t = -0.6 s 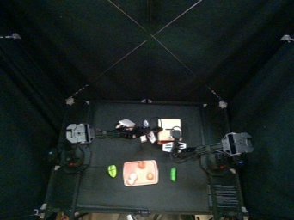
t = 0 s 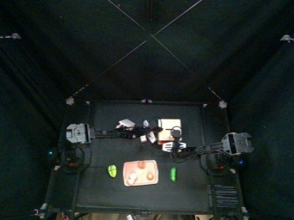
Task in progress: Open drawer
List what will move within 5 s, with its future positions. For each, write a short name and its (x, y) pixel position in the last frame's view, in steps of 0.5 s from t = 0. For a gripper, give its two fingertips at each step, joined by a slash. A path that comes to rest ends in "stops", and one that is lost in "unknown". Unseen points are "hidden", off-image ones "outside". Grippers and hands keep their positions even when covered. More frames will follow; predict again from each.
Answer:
wooden drawer with red front: (168, 136) (168, 137) (168, 137) (168, 139) (168, 142) (169, 145) (169, 147) (169, 148) stops
robot's right gripper: (166, 143)/(172, 143) (166, 143)/(172, 143) (166, 145)/(171, 145) (166, 148)/(172, 147) (166, 151)/(172, 151) (166, 155)/(172, 155) (167, 158)/(172, 157) (167, 159)/(172, 159) (167, 160)/(172, 159) (165, 161)/(173, 160) (164, 164)/(172, 162)

